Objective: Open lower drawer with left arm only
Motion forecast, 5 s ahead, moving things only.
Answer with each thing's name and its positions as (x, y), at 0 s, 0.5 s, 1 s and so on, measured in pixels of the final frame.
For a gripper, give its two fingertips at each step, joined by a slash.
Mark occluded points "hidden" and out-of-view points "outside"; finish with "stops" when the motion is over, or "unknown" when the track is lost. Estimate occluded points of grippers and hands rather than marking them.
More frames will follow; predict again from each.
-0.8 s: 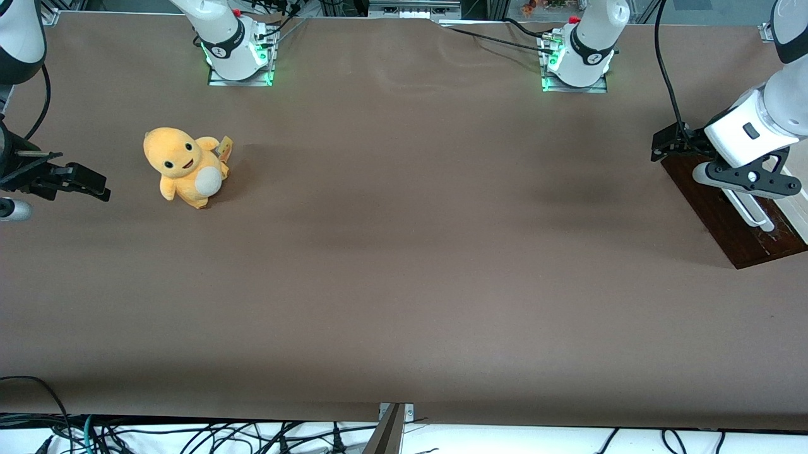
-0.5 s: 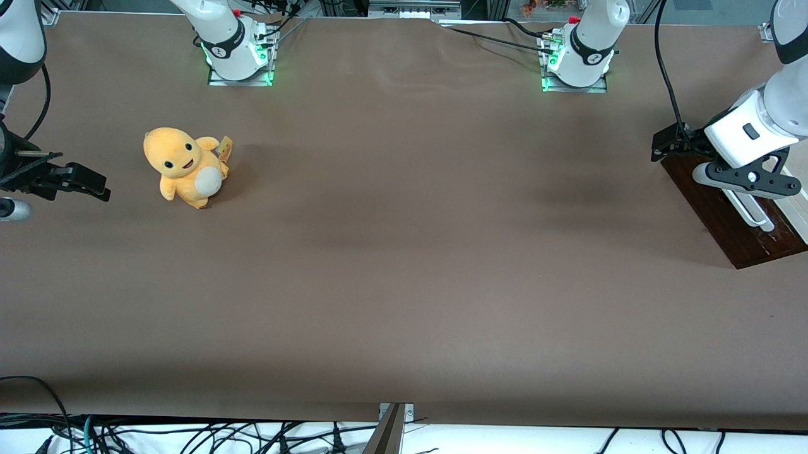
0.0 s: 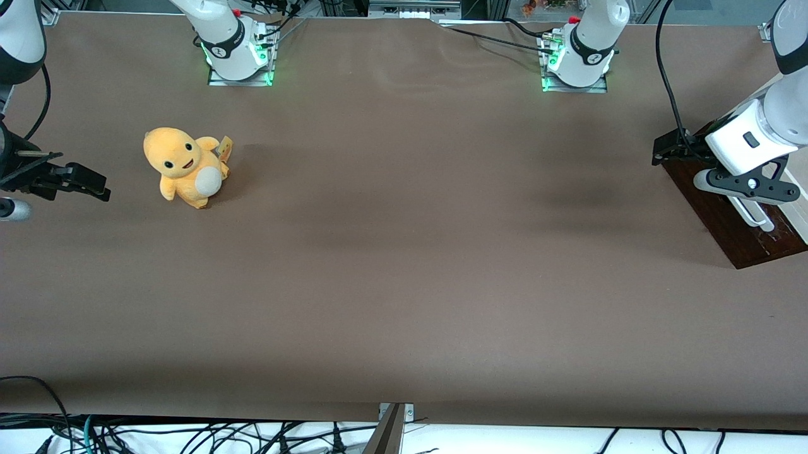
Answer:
gripper: (655, 161)/(703, 171) (655, 161)/(703, 172) (658, 162)/(706, 172) (657, 162)/(705, 172) (654, 160)/(701, 170) (649, 170)/(694, 176) (660, 192)/(706, 191) (691, 199)/(734, 203) (719, 202)/(761, 207) (733, 202)/(758, 206) (738, 203)/(753, 205)

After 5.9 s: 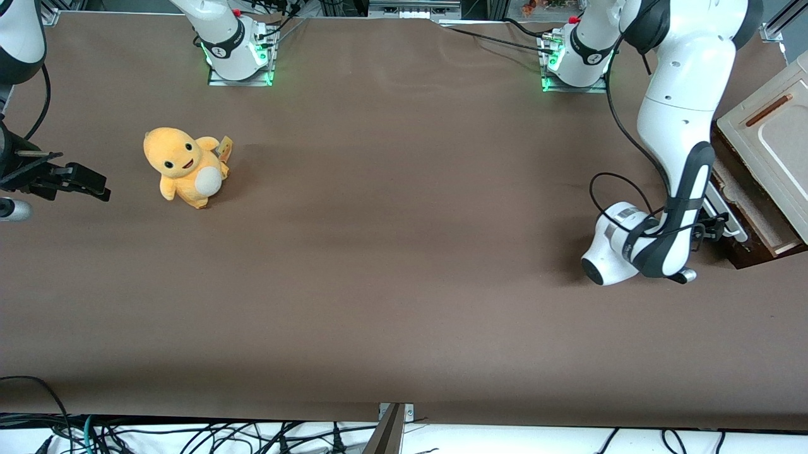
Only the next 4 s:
lower wooden drawer with white handle: (752, 192) (744, 195) (738, 198) stops
gripper: (714, 212)/(727, 215) (704, 216)/(717, 219) (699, 218)/(712, 221) (676, 214)/(702, 220) (654, 220)/(693, 224) (596, 230)/(638, 227) (631, 245)/(671, 239) (670, 215)/(715, 222) (661, 170)/(710, 180)

